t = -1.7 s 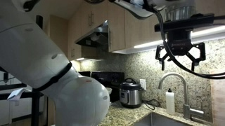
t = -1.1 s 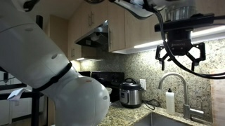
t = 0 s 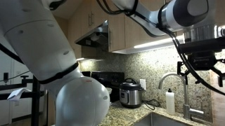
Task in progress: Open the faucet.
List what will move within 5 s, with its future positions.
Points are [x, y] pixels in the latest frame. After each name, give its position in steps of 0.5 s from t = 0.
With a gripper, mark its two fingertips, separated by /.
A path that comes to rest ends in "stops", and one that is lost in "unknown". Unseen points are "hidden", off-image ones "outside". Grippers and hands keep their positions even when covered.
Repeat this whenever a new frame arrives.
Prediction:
gripper: [220, 86]/[189, 85] [217, 101]/[188, 96] [216, 102]/[188, 96] [215, 113]/[190, 106] [212, 121]/[193, 115] [204, 113]/[196, 111] [197, 109]/[197, 109] [197, 110]/[197, 110] [198, 103]/[198, 103] [194, 103]/[194, 103] [194, 98]/[194, 98]

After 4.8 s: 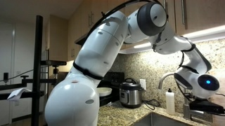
gripper: [194, 98]/[193, 98] [194, 99]/[194, 99] [195, 99]/[195, 99] [196, 100]/[195, 100] [196, 99]/[196, 99] [197, 100]/[197, 100] stops

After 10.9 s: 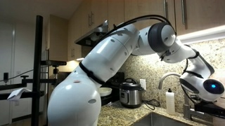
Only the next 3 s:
gripper: [200, 101]/[200, 101] [194, 97]/[193, 97] [194, 98]/[194, 98] [198, 111]/[197, 111] outside outside outside

